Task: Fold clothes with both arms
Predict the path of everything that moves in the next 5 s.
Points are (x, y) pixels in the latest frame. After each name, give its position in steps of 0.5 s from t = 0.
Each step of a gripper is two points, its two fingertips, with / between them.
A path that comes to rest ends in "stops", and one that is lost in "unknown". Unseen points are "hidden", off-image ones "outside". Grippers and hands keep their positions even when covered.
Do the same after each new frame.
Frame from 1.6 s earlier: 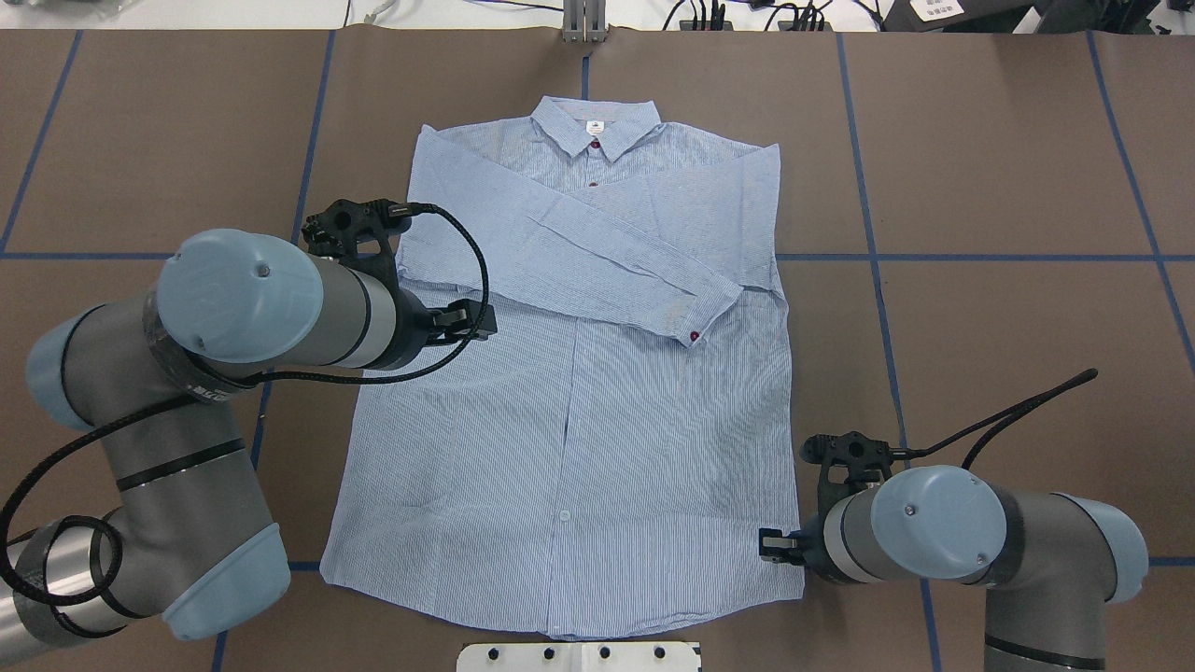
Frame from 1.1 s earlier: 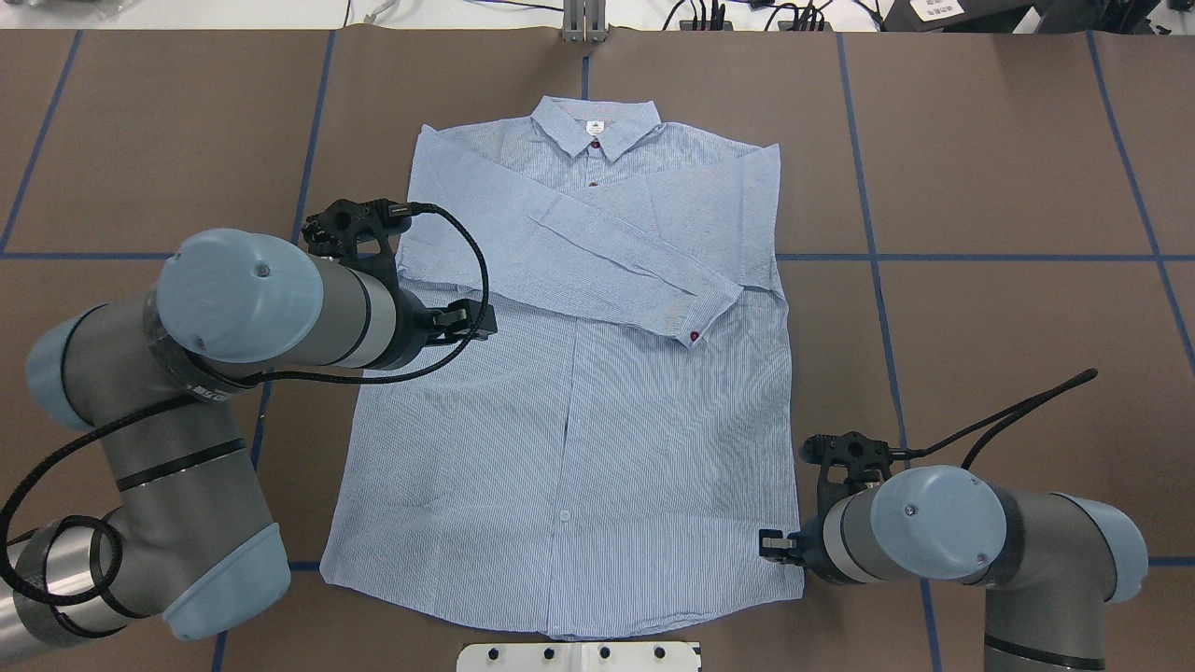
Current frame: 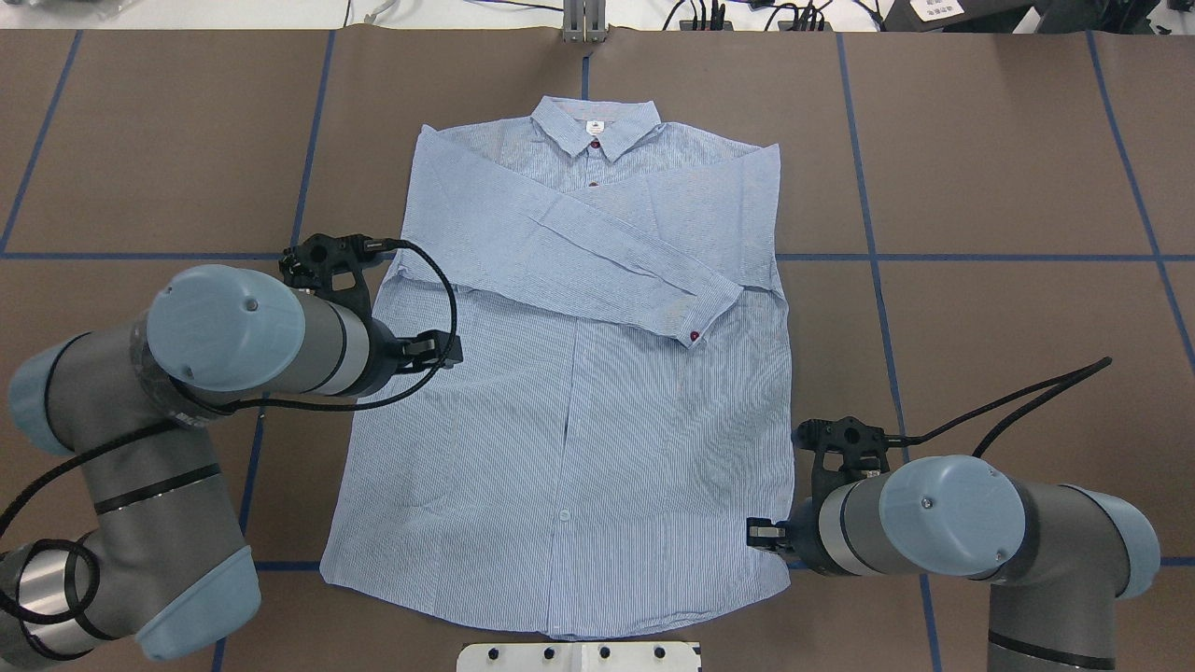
robot's left gripper: (373, 373)/(447, 359) (347, 442)/(421, 434) (328, 480)/(399, 476) (305, 503)/(372, 501) (312, 517)/(381, 516) (320, 517)/(388, 516) (319, 518)/(384, 517) (318, 519)/(379, 518) (321, 520)/(373, 519) stops
robot's right gripper: (773, 544)/(774, 544) (765, 523)/(766, 523) (764, 514)/(765, 514) (762, 512)/(763, 512) (763, 509)/(764, 510) stops

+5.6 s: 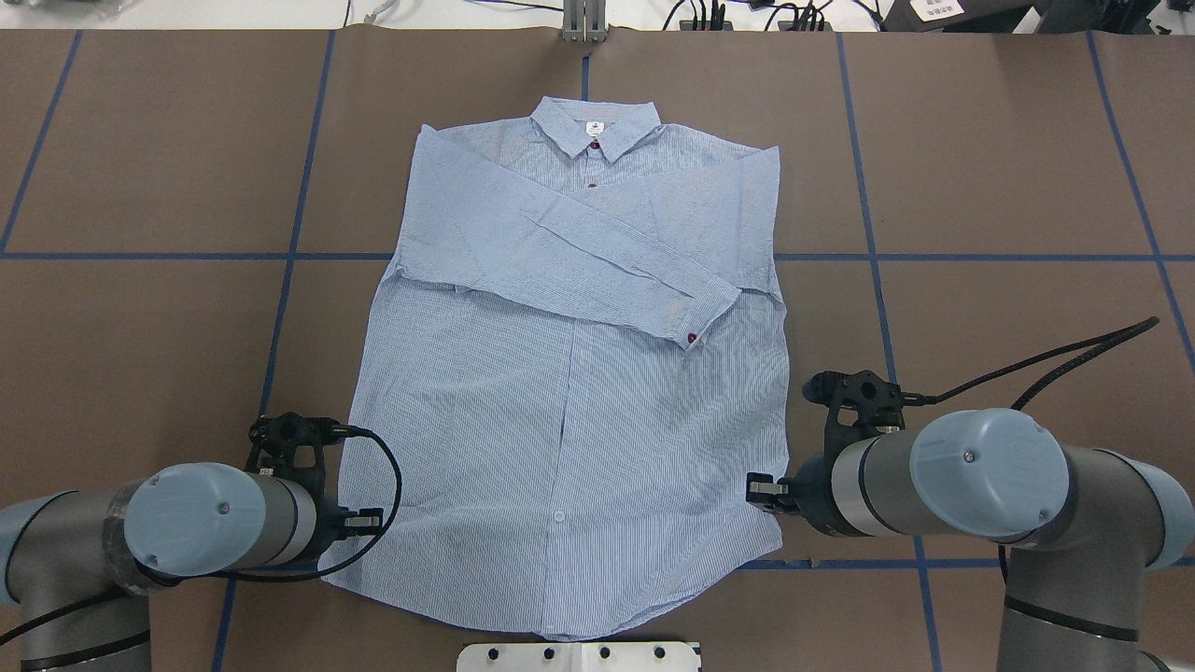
light blue striped shirt: (573, 375) (572, 373) (570, 370) (571, 361) (573, 353) (575, 347) (575, 344) (576, 337) (577, 330) (577, 336) (584, 361)
robot's left gripper: (339, 523)/(361, 523) (348, 523)/(349, 523) (343, 535)/(344, 535) (338, 520)/(339, 520) (335, 507)/(336, 507) (344, 494)/(345, 495) (341, 482)/(342, 482) (333, 462)/(334, 462) (335, 461)/(336, 461) (335, 476)/(336, 476) (342, 505)/(342, 506)
robot's right gripper: (766, 502)/(767, 503) (768, 501)/(769, 502) (778, 484)/(780, 484) (786, 469)/(787, 469) (795, 454)/(796, 455) (803, 439)/(804, 439) (806, 435)/(808, 435) (813, 426)/(814, 426) (814, 424)/(815, 424) (821, 436)/(822, 436) (844, 474)/(845, 474)

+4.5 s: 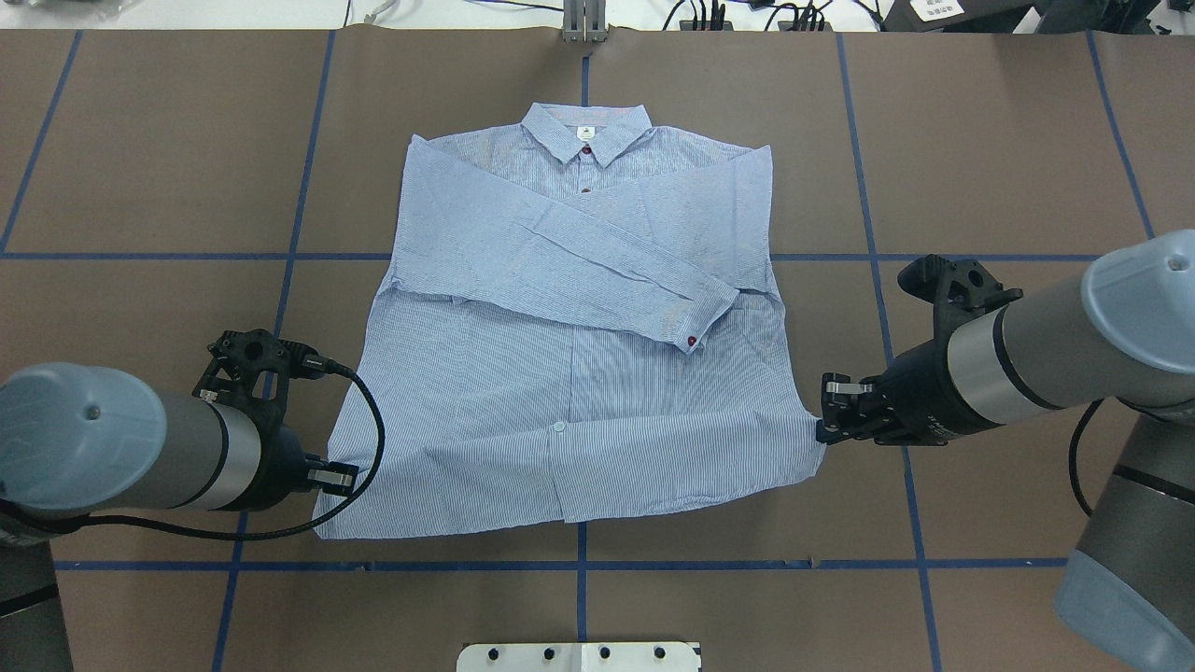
light blue striped shirt: (577, 336) (584, 362) (591, 406) (597, 453) (597, 448) (597, 437) (597, 396) (596, 361) (596, 348) (596, 341) (596, 334)
robot's left gripper: (335, 477)/(336, 477) (342, 506)/(343, 506) (349, 563)/(351, 563) (339, 637)/(340, 637) (363, 624)/(364, 624) (363, 564)/(364, 564) (374, 496)/(375, 496) (379, 423)/(380, 423) (364, 374)/(365, 375) (377, 347)/(378, 347) (367, 309)/(368, 309)
robot's right gripper: (822, 436)/(823, 437) (845, 475)/(846, 475) (878, 510)/(880, 510) (886, 540)/(887, 541) (884, 510)/(885, 510) (869, 452)/(870, 453) (859, 393)/(860, 393) (840, 326)/(840, 327) (829, 296)/(830, 297) (822, 263)/(823, 264) (820, 243)/(821, 244)

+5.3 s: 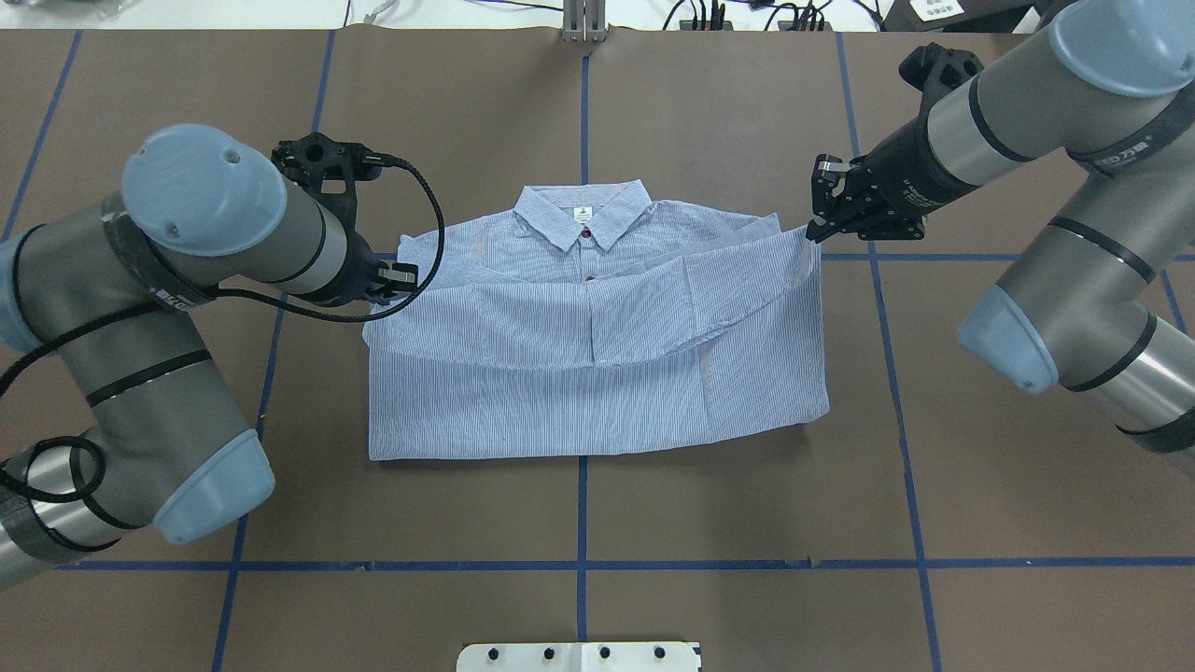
robot's left gripper: (384, 293)/(385, 293) (389, 270)/(389, 270) (387, 269)/(388, 269) (387, 269)/(389, 269) (387, 268)/(388, 268) (380, 266)/(394, 266) (344, 243)/(408, 242) (330, 242)/(406, 239) stops
robot's right gripper: (809, 233)/(810, 234) (799, 224)/(800, 225) (793, 217)/(794, 217) (787, 212)/(788, 212) (781, 205)/(782, 205) (781, 203)/(784, 204) (767, 203)/(816, 221) (776, 290)/(842, 308) (775, 357)/(842, 371) (764, 377)/(826, 388) (779, 377)/(802, 380)

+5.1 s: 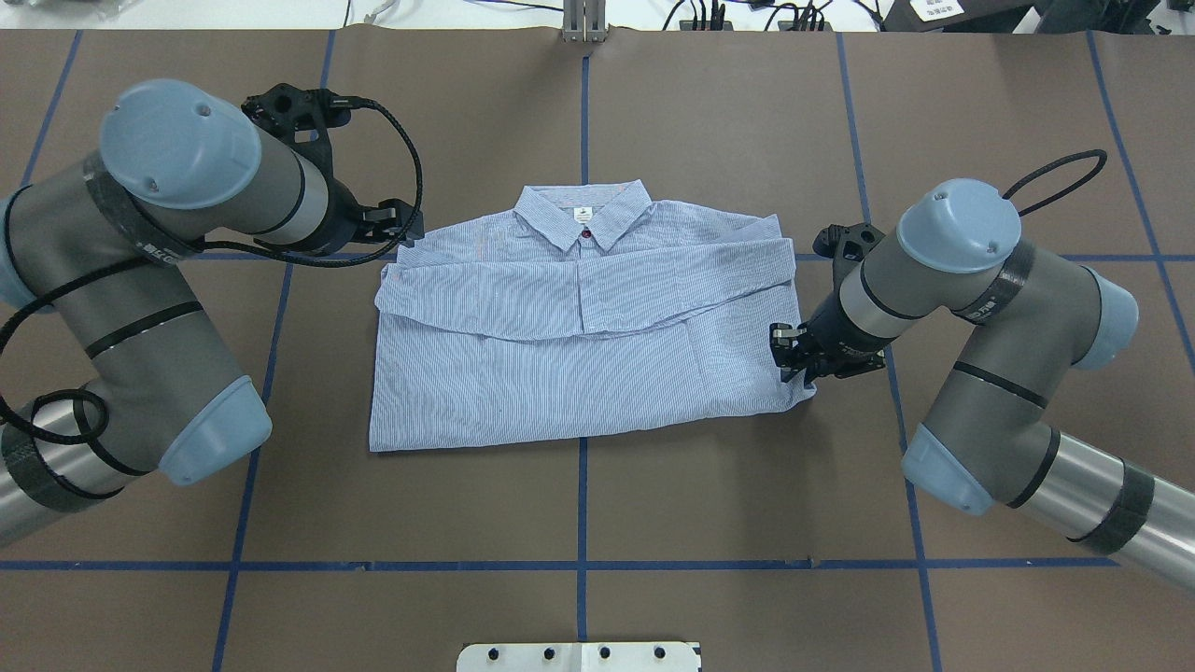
light blue striped shirt: (594, 325) (594, 325) (596, 327) (599, 330) (651, 383) (702, 438) (723, 459) (745, 479) stops
robot's left gripper: (331, 245)/(408, 239) (332, 245)/(409, 238) (335, 244)/(412, 237) (334, 241)/(410, 235) (334, 241)/(411, 235) (342, 252)/(418, 247) (357, 274)/(432, 268) (368, 288)/(444, 282) (427, 411)/(501, 393) (470, 545)/(543, 514) (471, 550)/(541, 518)
robot's right gripper: (781, 376)/(801, 379) (782, 370)/(803, 374) (791, 372)/(792, 372) (815, 415)/(816, 415) (856, 505)/(857, 505) (921, 603)/(922, 603) (974, 647)/(975, 647) (910, 611)/(948, 621) (827, 467)/(905, 496) (823, 366)/(897, 398) (820, 343)/(894, 377)

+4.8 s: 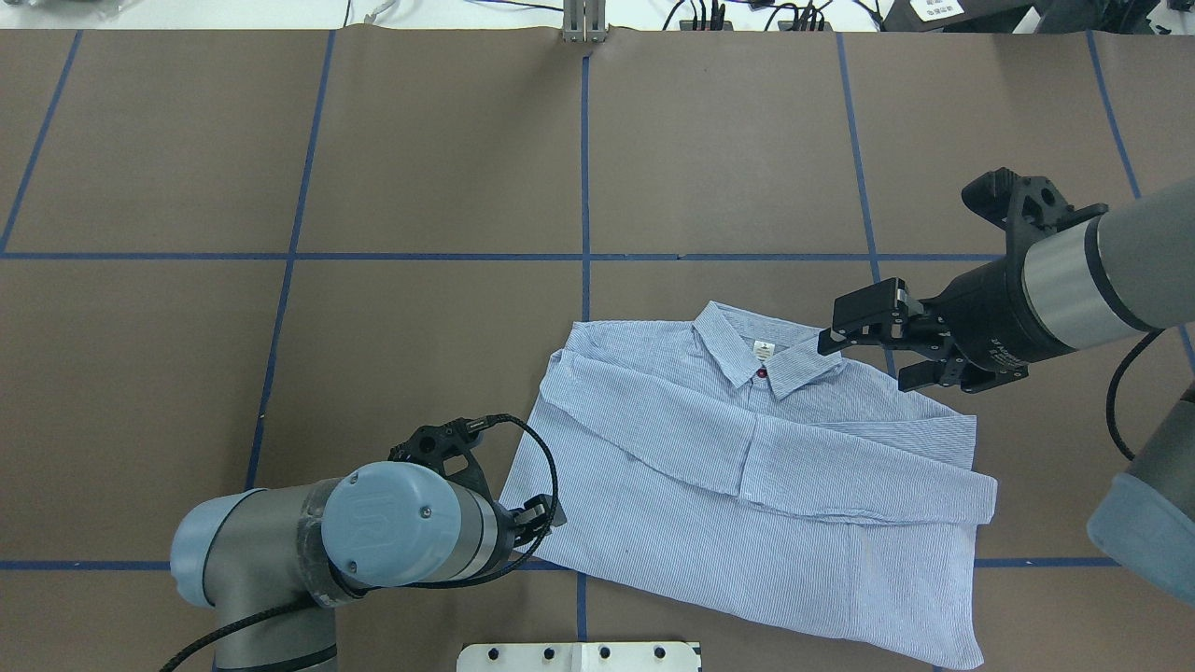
light blue striped shirt: (747, 482) (747, 482) (747, 482) (747, 482) (747, 482) (747, 481) (746, 479) (741, 471) (711, 431) (672, 388) (655, 362)
robot's left gripper: (472, 556)/(543, 525) (469, 542)/(538, 511) (483, 537)/(547, 506) (486, 537)/(546, 506) (481, 536)/(541, 506) (492, 531)/(531, 511) (509, 527)/(510, 527) (491, 461)/(493, 460) (492, 314)/(493, 314) (505, 211)/(506, 210) (518, 159)/(519, 159)
robot's right gripper: (821, 347)/(895, 380) (820, 342)/(894, 376) (821, 342)/(895, 375) (821, 342)/(895, 375) (821, 341)/(894, 375) (821, 341)/(894, 375) (822, 338)/(896, 372) (824, 336)/(897, 370) (824, 332)/(897, 366) (825, 326)/(898, 360) (815, 315)/(887, 349)

